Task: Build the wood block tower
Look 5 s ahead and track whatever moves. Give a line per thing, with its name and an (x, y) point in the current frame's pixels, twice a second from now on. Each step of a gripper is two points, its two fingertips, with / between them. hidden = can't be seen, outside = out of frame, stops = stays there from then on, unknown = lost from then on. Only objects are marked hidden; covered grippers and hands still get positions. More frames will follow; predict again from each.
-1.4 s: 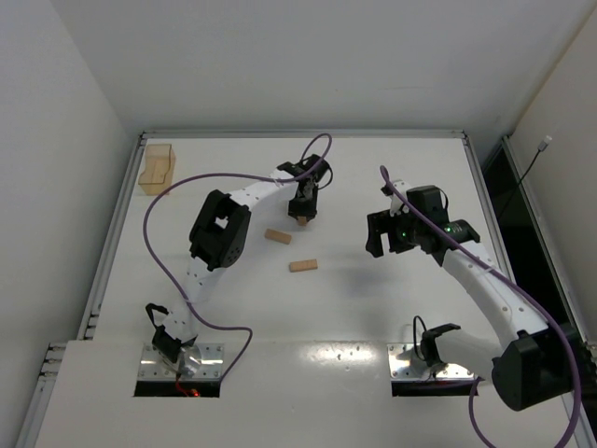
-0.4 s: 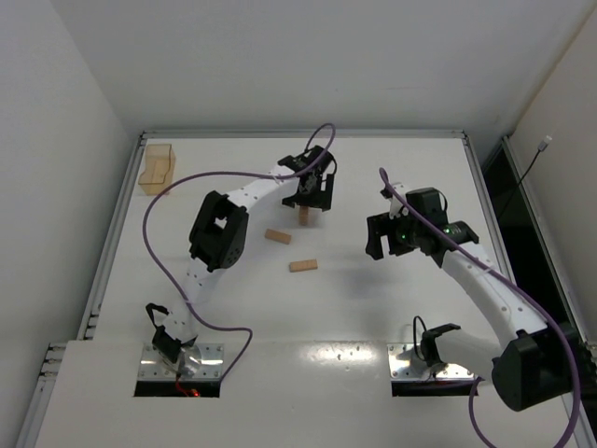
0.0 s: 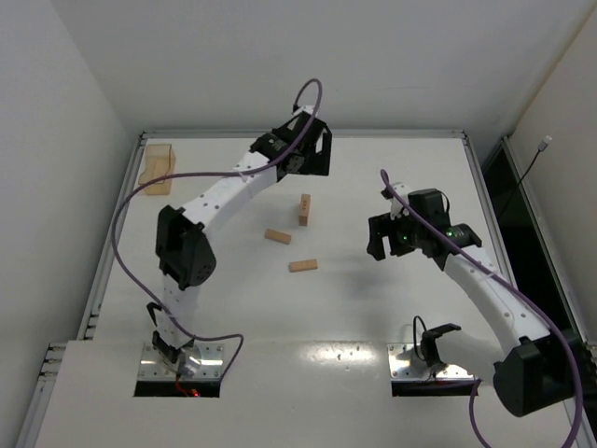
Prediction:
wooden block: (278, 236) (278, 236) (278, 236) (278, 236) (279, 235) (281, 232) (293, 203) (310, 185) (307, 194) (306, 198) (306, 202)
robot's left gripper: (289, 166)/(320, 169) (181, 153)/(213, 144) (172, 176)/(200, 165) (177, 180)/(204, 169) (176, 181)/(202, 169) (177, 187)/(202, 175) (168, 206)/(195, 192) stops
robot's right gripper: (367, 250)/(389, 242) (303, 236)/(310, 214) (257, 228)/(260, 214) (267, 240)/(270, 226) (277, 240)/(279, 229) (281, 238)/(282, 234) (284, 204)/(288, 201) (305, 188)/(310, 189) (301, 194)/(306, 195) (304, 195)/(309, 196) (303, 199)/(308, 200)

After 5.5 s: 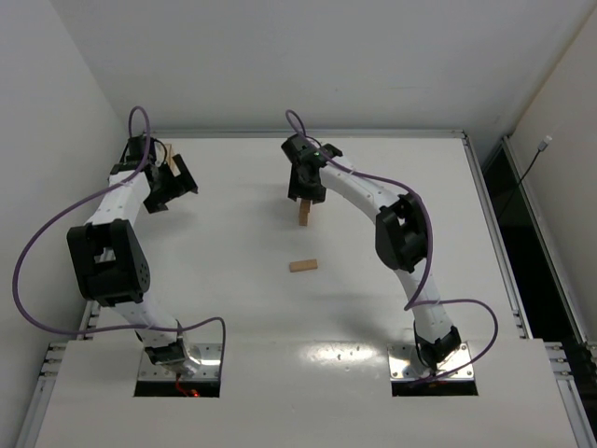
wooden block: (303, 265) (303, 265) (303, 265) (303, 265) (303, 265) (302, 263) (296, 257) (295, 242) (305, 203) (307, 197) (307, 197)
robot's right gripper: (297, 200)/(310, 202) (298, 203)/(313, 203) (319, 233)/(330, 225) (314, 257)/(315, 243) (307, 261)/(306, 246) (303, 274)/(301, 260) (303, 270)/(302, 260) (276, 232)/(278, 228) (301, 187)/(306, 187) (304, 196)/(308, 197) (299, 195)/(310, 195)

